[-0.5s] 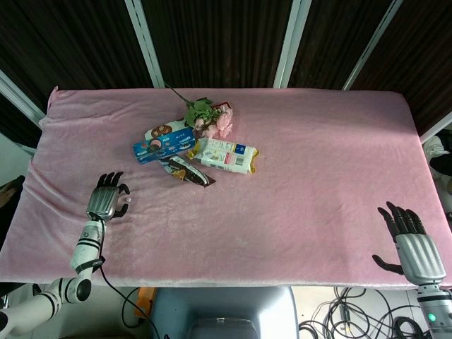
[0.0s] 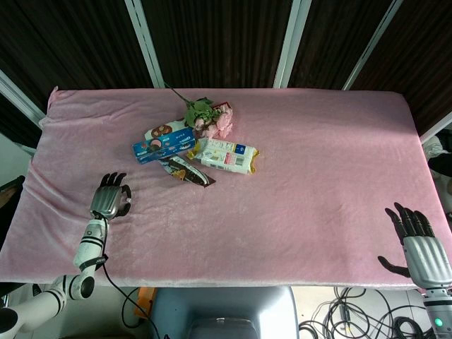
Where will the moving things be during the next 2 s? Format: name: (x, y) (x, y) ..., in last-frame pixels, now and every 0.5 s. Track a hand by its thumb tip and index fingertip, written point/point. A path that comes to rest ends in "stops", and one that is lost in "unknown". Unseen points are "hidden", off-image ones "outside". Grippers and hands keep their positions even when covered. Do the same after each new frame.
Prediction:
small white die: (128, 200) (128, 200) (149, 204) stops
left robot hand: (129, 204)/(129, 198) (129, 203)/(128, 198) (150, 207)/(150, 201) (130, 210)/(134, 180) (85, 235)/(87, 200)
right robot hand: (379, 257)/(386, 209) (378, 257)/(385, 209) (373, 261)/(378, 212) (372, 259)/(377, 211) (367, 259)/(369, 212)

